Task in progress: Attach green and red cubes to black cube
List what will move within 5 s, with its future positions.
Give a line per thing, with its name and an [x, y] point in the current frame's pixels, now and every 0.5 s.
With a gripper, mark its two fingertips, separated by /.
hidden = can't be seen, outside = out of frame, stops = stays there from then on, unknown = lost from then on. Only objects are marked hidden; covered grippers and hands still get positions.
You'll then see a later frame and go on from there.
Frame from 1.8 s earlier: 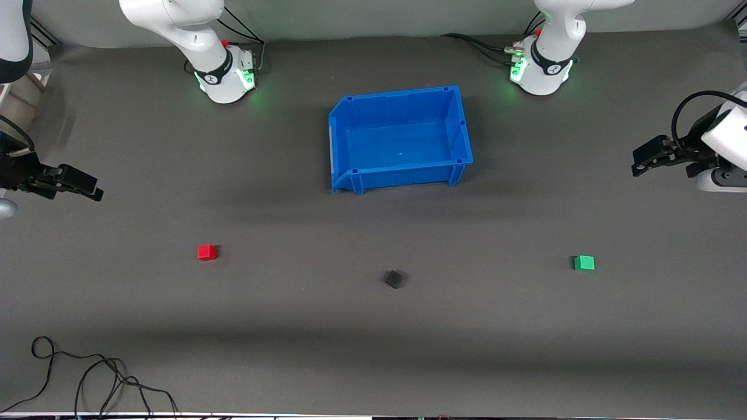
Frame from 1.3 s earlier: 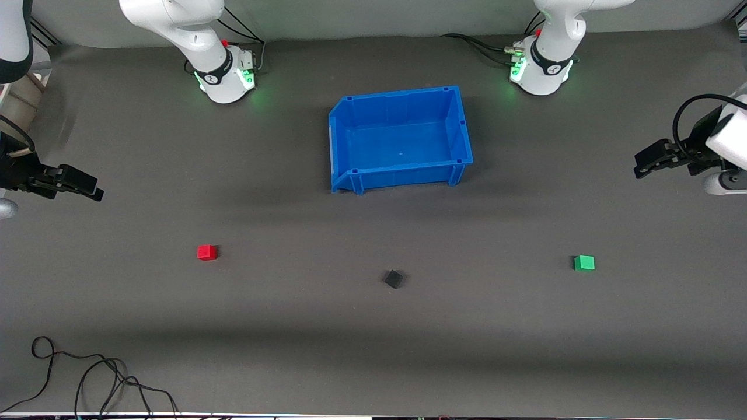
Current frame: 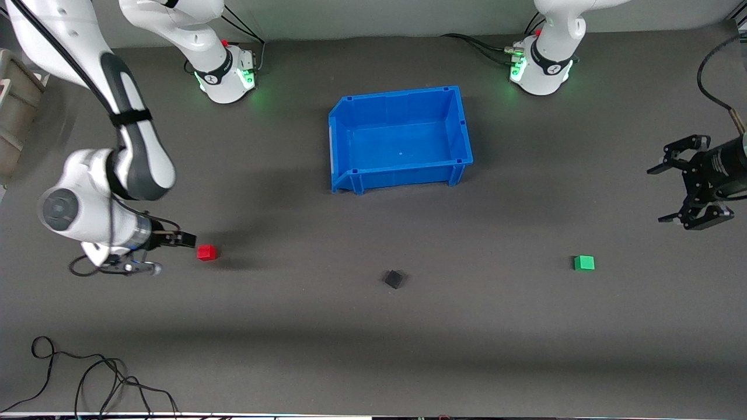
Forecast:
red cube: [207, 252] [207, 252] [207, 252] [207, 252] [207, 252] [210, 255] [224, 261] [256, 272] [300, 282] [325, 275] [344, 272]
green cube: [584, 264] [584, 264] [584, 264] [584, 264] [584, 264] [584, 264] [584, 263] [586, 265] [553, 268] [512, 266] [477, 267]
robot's left gripper: [661, 219]/[651, 176] [640, 243]/[631, 204] [615, 253]/[611, 219] [596, 266]/[592, 235] [595, 271]/[590, 241] [590, 275]/[585, 244] [582, 271]/[579, 253] [586, 273]/[584, 261] [554, 278]/[551, 264] [504, 270]/[504, 257] [468, 276]/[470, 263]
robot's right gripper: [162, 244]/[194, 245] [181, 254]/[210, 255] [187, 254]/[213, 255] [191, 255]/[214, 256] [196, 257]/[211, 257] [201, 257]/[213, 258] [211, 261]/[219, 268] [256, 271]/[259, 283] [303, 279]/[303, 292] [319, 268]/[317, 282] [348, 263]/[346, 276]

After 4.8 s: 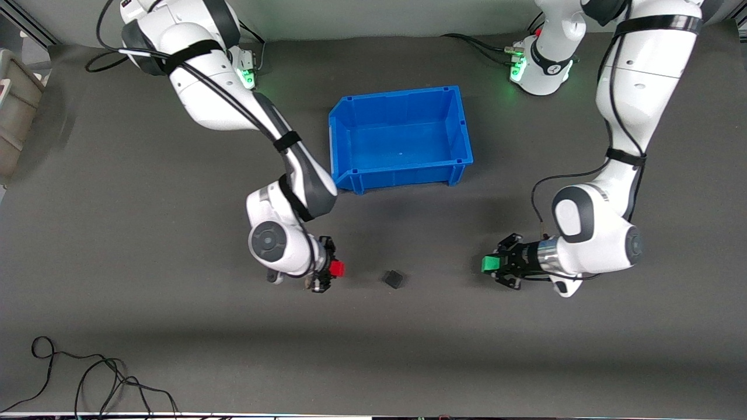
red cube: [336, 270] [353, 275] [365, 273] [373, 270] [377, 271] stops
green cube: [490, 264] [462, 270] [437, 279] [421, 282] [417, 286] [415, 285] [411, 284] [407, 281] stops
robot's left gripper: [484, 273]/[486, 259] [456, 278]/[458, 265] [432, 288]/[433, 275] [417, 291]/[417, 278] [414, 296]/[414, 282] [408, 293]/[409, 280] [403, 291]/[404, 278] [402, 290]/[402, 276] [401, 284]/[402, 271] [400, 284]/[401, 271] [403, 291]/[404, 266]
robot's right gripper: [335, 263]/[333, 276] [356, 269]/[352, 282] [363, 268]/[359, 280] [373, 265]/[369, 277] [375, 266]/[371, 278] [376, 268]/[371, 280] [376, 269]/[372, 281] [378, 271]/[373, 283] [378, 272]/[373, 284] [380, 265]/[374, 288] [363, 264]/[364, 298]

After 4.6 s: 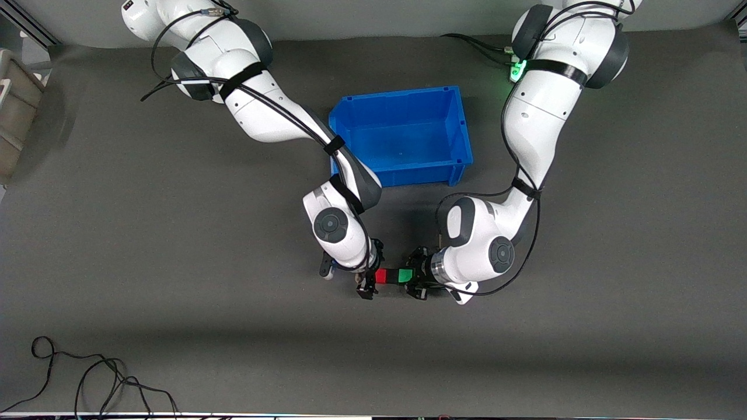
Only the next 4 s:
robot's left gripper: [400, 284]/[401, 271] [411, 297]/[412, 266] [476, 297]/[478, 262] [567, 263]/[583, 230] [617, 222]/[650, 204] [654, 197]/[699, 196] [648, 191]/[697, 191] [633, 188]/[681, 189] [637, 189]/[686, 189]
robot's right gripper: [381, 262]/[374, 292] [338, 259]/[345, 295] [174, 211]/[203, 238] [42, 199]/[81, 208] [48, 214]/[88, 218] [47, 205]/[88, 209] [53, 201]/[93, 205] [60, 198]/[102, 200] [62, 198]/[104, 199]

